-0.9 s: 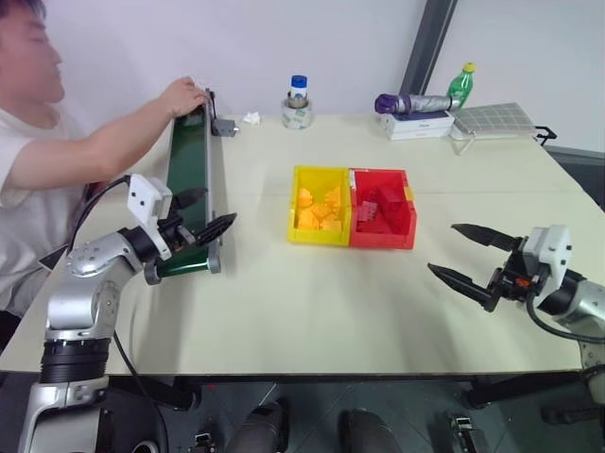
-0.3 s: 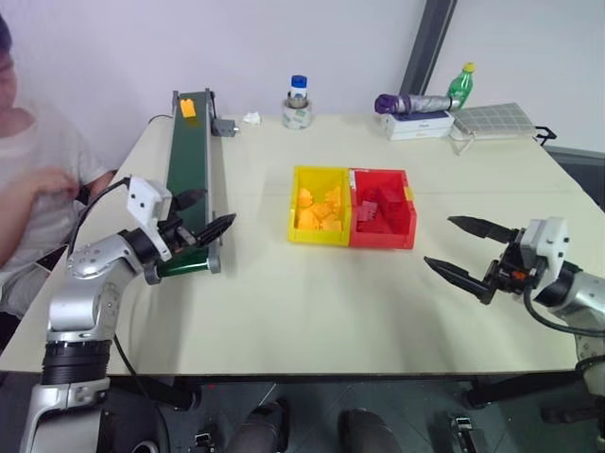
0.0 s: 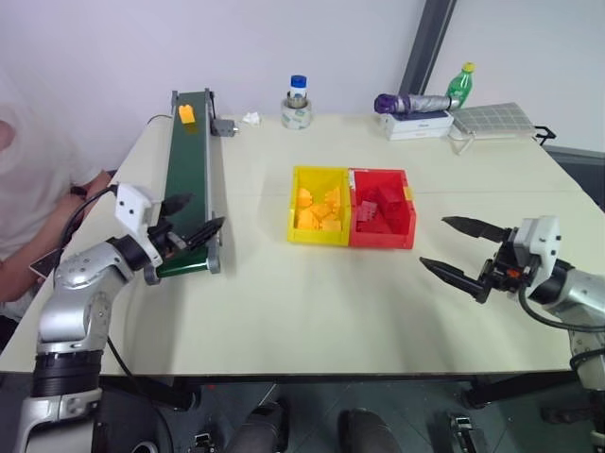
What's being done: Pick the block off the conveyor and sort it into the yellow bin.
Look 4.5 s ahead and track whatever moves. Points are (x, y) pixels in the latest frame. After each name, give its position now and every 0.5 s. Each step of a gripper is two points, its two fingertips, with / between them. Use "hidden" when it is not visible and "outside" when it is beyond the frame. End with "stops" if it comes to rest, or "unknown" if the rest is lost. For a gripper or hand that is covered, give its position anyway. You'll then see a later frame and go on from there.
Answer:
yellow-orange toy block: (186, 114) (185, 125) (187, 136) (188, 149) (186, 163) (185, 176) (184, 190) (231, 194) (277, 198) (314, 201)
left gripper: (193, 194)/(225, 218) (157, 206)/(201, 213) (159, 225)/(201, 227) (162, 206)/(204, 208) (162, 184)/(205, 187) (166, 176)/(199, 178) (175, 189)/(191, 188) (200, 177)/(223, 180) (224, 165)/(254, 172) (244, 156)/(280, 166)
right gripper: (441, 219)/(419, 258) (430, 220)/(409, 259) (428, 221)/(408, 260) (431, 224)/(410, 262) (432, 223)/(410, 262) (432, 222)/(410, 261) (432, 222)/(410, 260) (434, 222)/(411, 261) stops

